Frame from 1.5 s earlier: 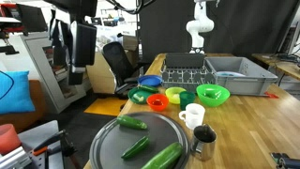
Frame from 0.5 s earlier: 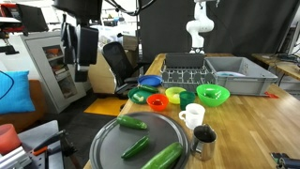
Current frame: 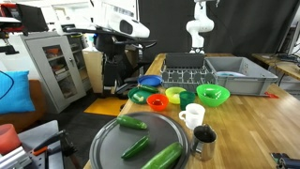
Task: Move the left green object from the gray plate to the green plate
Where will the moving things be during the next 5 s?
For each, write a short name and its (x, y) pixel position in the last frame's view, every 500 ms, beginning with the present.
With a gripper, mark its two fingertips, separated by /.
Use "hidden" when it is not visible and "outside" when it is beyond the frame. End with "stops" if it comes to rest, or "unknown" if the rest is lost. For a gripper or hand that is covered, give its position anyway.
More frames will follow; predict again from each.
green cucumber half: (131, 123) (131, 123) (131, 123) (131, 122) (131, 122) (132, 122) (134, 115) (137, 104) (140, 93) (143, 86) (145, 80)
black robot gripper: (107, 96)/(113, 93) (112, 103)/(118, 98) (116, 111)/(122, 104) (121, 117)/(127, 109) (127, 122)/(133, 114) (133, 127)/(138, 119) (138, 121)/(141, 114) (141, 109)/(144, 104) (144, 98)/(146, 93) (146, 90)/(149, 86) (148, 84)/(151, 80)

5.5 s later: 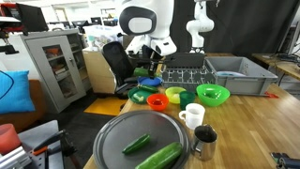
green cucumber half: (147, 73) (138, 66) (141, 68) (139, 70) (137, 72) (140, 75) (141, 77) (143, 79) (144, 81) stops
black robot gripper: (151, 77)/(153, 74) (143, 71)/(145, 68) (144, 73)/(145, 70) (143, 75)/(144, 71) (140, 77)/(142, 73) (141, 79)/(144, 76) (143, 80)/(146, 77) (144, 80)/(147, 78) (143, 80)/(150, 78) (139, 77)/(149, 77) (138, 71)/(144, 72)

